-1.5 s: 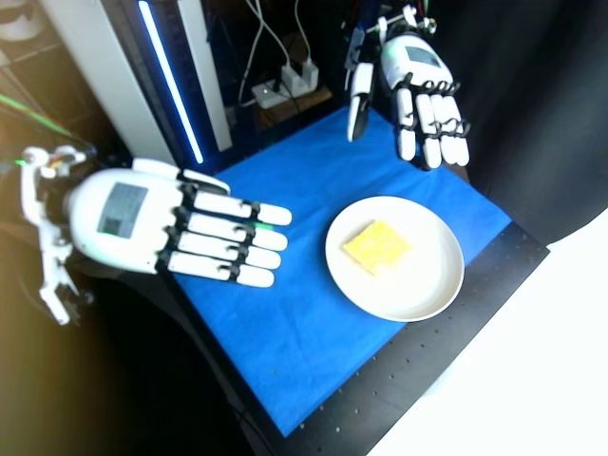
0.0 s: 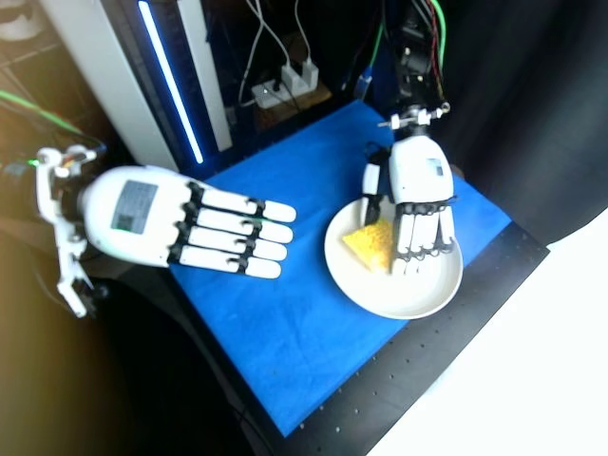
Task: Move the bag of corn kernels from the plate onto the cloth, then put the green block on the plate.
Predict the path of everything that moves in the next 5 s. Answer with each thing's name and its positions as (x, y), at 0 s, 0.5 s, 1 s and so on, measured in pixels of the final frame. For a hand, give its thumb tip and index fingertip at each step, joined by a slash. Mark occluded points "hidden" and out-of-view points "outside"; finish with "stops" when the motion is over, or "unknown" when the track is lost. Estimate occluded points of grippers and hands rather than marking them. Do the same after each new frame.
bag of yellow corn kernels: (376, 246) (374, 238) (371, 217) (359, 152) (365, 168) (360, 165) stops
green block: (257, 223) (257, 223) (257, 223) (257, 223) (257, 223) (257, 223) hidden hidden hidden hidden (315, 203)
left robot hand: (224, 201)/(292, 214) (224, 201)/(293, 214) (225, 198)/(291, 217) (224, 199)/(288, 220) (229, 194)/(289, 219) (228, 190)/(291, 212) (239, 190)/(295, 204) (245, 200)/(280, 205) (251, 204)/(285, 202) (271, 192)/(311, 190) (320, 176)/(367, 166)
right robot hand: (367, 223)/(397, 273) (369, 220)/(392, 257) (369, 201)/(389, 237) (358, 142)/(364, 172) (339, 136)/(355, 166) (315, 122)/(370, 157) (337, 117)/(402, 141) (342, 120)/(406, 142) (345, 123)/(407, 143) (346, 124)/(407, 145) (345, 127)/(405, 152)

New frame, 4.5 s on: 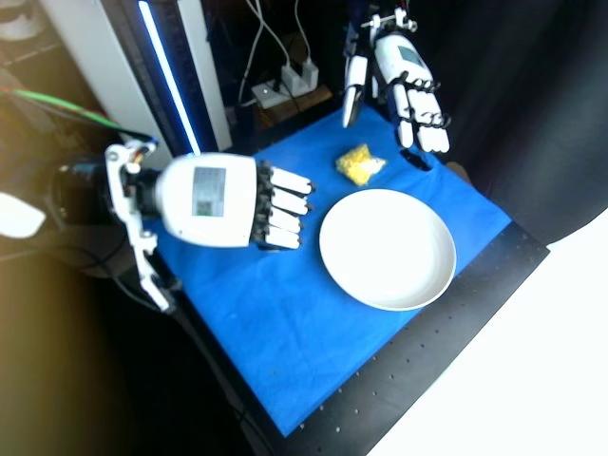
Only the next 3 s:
green block: hidden (315, 203) hidden hidden (374, 256) stops
left robot hand: (271, 192)/(311, 190) (320, 176)/(367, 166) (379, 212)/(420, 210) (389, 226)/(432, 223) (390, 222)/(445, 226) (382, 195)/(443, 192) (338, 142)/(414, 137)
right robot hand: (346, 124)/(407, 145) (345, 127)/(405, 152) (345, 130)/(405, 157) (352, 133)/(398, 161) (353, 135)/(393, 166) (355, 133)/(397, 162) (355, 128)/(405, 152)

